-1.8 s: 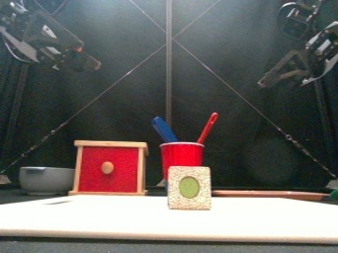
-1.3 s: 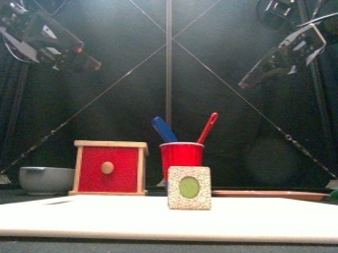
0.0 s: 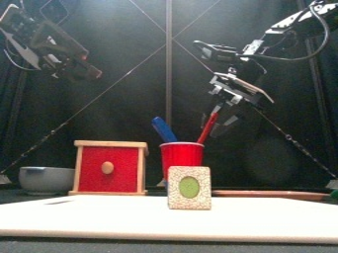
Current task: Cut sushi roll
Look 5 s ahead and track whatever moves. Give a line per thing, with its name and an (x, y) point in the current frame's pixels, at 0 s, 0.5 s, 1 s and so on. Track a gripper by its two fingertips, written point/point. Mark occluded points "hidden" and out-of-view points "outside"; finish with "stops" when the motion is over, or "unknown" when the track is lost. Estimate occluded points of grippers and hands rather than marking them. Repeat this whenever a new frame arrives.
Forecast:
red plastic knife: (195, 152) (195, 151) (195, 139) (195, 115) (195, 101) (195, 86) (188, 82) (182, 83) (183, 85) (183, 94) (184, 114)
left gripper: (87, 57)/(100, 76) (85, 63)/(97, 81) (83, 66)/(96, 85) (85, 71)/(97, 89) (94, 73)/(105, 90) (103, 75)/(113, 91) (133, 85)/(135, 97) (154, 84)/(150, 97) (156, 94)/(153, 100) (155, 103)/(152, 105) (148, 118)/(146, 118)
right gripper: (212, 135)/(202, 127) (212, 132)/(203, 126) (214, 115)/(208, 112) (219, 91)/(214, 89) (225, 80)/(222, 78) (230, 69)/(229, 68) (225, 65)/(224, 66) (219, 66)/(218, 67) (218, 66)/(217, 67) (224, 79)/(223, 79) (235, 108)/(233, 107)

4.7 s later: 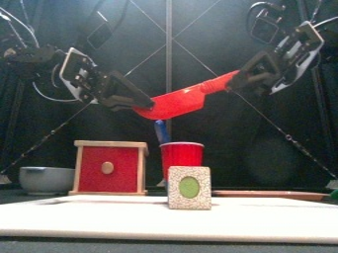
red plastic knife: (183, 99) (185, 122) (186, 140) (192, 153) (192, 157) (192, 161) (193, 153) (193, 144) (197, 144) (200, 158) (203, 172)
left gripper: (154, 106)/(151, 107) (145, 125)/(144, 125) (140, 138)/(139, 137) (145, 150)/(143, 149) (146, 157)/(145, 155) (147, 160)/(145, 158) (147, 150)/(146, 149) (148, 141)/(146, 140) (149, 142)/(148, 141) (151, 158)/(150, 156) (150, 171)/(149, 169)
right gripper: (228, 87)/(227, 86) (239, 121)/(237, 119) (246, 148)/(244, 145) (254, 164)/(251, 160) (253, 165)/(250, 162) (254, 170)/(251, 166) (255, 162)/(252, 159) (255, 155)/(252, 152) (260, 154)/(257, 151) (267, 167)/(263, 163) (272, 183)/(267, 179)

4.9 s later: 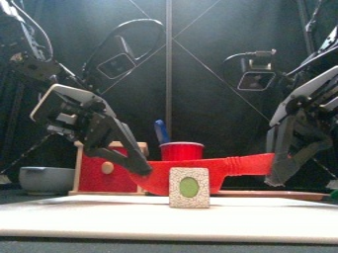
red plastic knife: (203, 173) (202, 166) (203, 149) (208, 145) (205, 140) (204, 145) stops
left gripper: (151, 172)/(149, 170) (149, 165)/(147, 163) (149, 146)/(147, 144) (150, 141)/(148, 140) (148, 134)/(146, 133) (146, 140)/(145, 139) (146, 143)/(145, 141) (147, 143)/(145, 141) (146, 139)/(144, 138) (146, 141)/(144, 139) (145, 142)/(144, 141)
right gripper: (271, 184)/(267, 180) (273, 178)/(268, 174) (277, 161)/(273, 157) (286, 160)/(281, 156) (283, 155)/(279, 152) (283, 161)/(279, 157) (281, 161)/(276, 157) (281, 161)/(276, 158) (282, 160)/(278, 156) (284, 163)/(279, 159) (283, 164)/(278, 160)

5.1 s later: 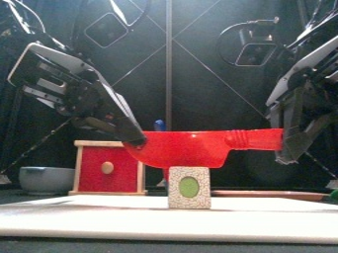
red plastic knife: (203, 146) (202, 147) (201, 155) (203, 174) (200, 170) (208, 124) (240, 138) (273, 143) (284, 155) (292, 165) (299, 179)
left gripper: (145, 142)/(143, 140) (144, 144)/(142, 142) (140, 155)/(139, 153) (135, 175)/(134, 173) (128, 167)/(128, 164) (142, 109)/(141, 109) (139, 80)/(154, 92) (136, 81)/(150, 94) (132, 85)/(147, 98) (126, 93)/(142, 103) (121, 100)/(137, 108)
right gripper: (282, 162)/(277, 158) (280, 161)/(275, 157) (281, 167)/(276, 163) (288, 186)/(282, 182) (289, 190)/(283, 185) (286, 154)/(280, 150) (322, 148)/(317, 145) (336, 125)/(335, 122) (336, 130)/(336, 125) (336, 139)/(336, 133) (336, 168)/(336, 160)

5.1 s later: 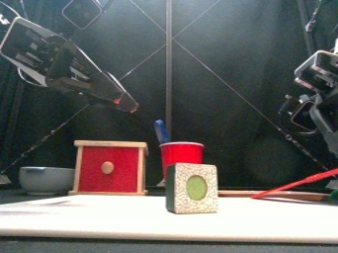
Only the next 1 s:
red plastic knife: (301, 182) (300, 202) (300, 203)
left gripper: (120, 101)/(136, 109) (120, 102)/(136, 110) (112, 90)/(127, 101)
right gripper: (336, 175)/(336, 167) (336, 168)/(336, 150) (292, 132)/(289, 124)

